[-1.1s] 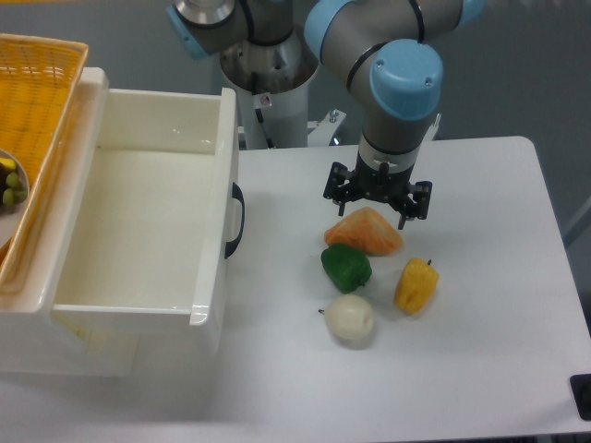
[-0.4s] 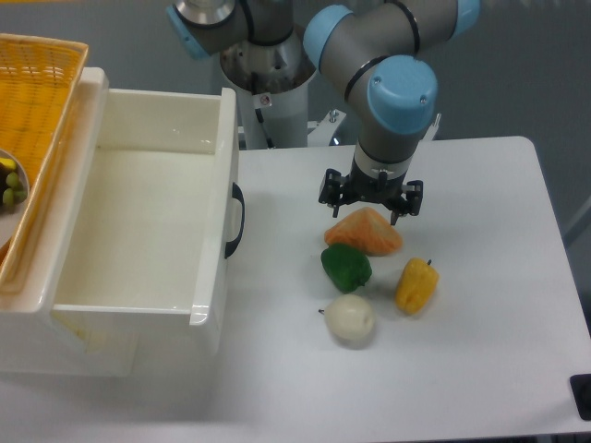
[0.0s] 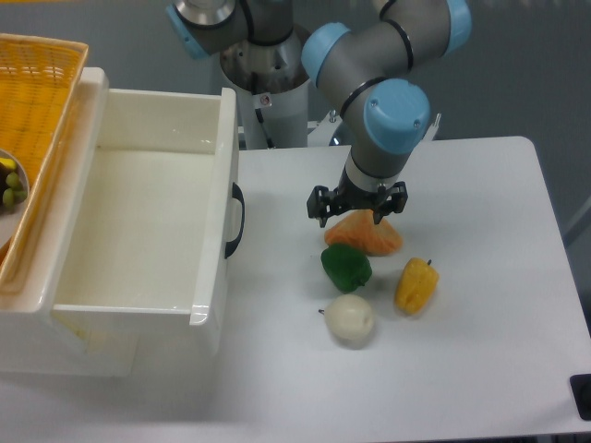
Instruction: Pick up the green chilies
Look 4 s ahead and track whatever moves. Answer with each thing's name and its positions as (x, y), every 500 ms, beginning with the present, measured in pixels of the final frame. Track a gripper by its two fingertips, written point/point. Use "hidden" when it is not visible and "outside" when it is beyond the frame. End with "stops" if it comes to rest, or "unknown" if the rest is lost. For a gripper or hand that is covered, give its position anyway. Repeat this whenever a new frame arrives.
green pepper: (346, 267) (346, 267) (346, 267) (346, 267) (346, 267) (346, 267) (351, 268) (361, 263) (368, 252)
gripper: (367, 219)/(318, 222) (361, 233)/(318, 247) (367, 247)/(324, 262) (370, 255)/(328, 270) (367, 260)/(325, 275) (364, 261)/(325, 276) (358, 267)/(337, 276) (367, 262)/(346, 268) (377, 245)/(353, 245)

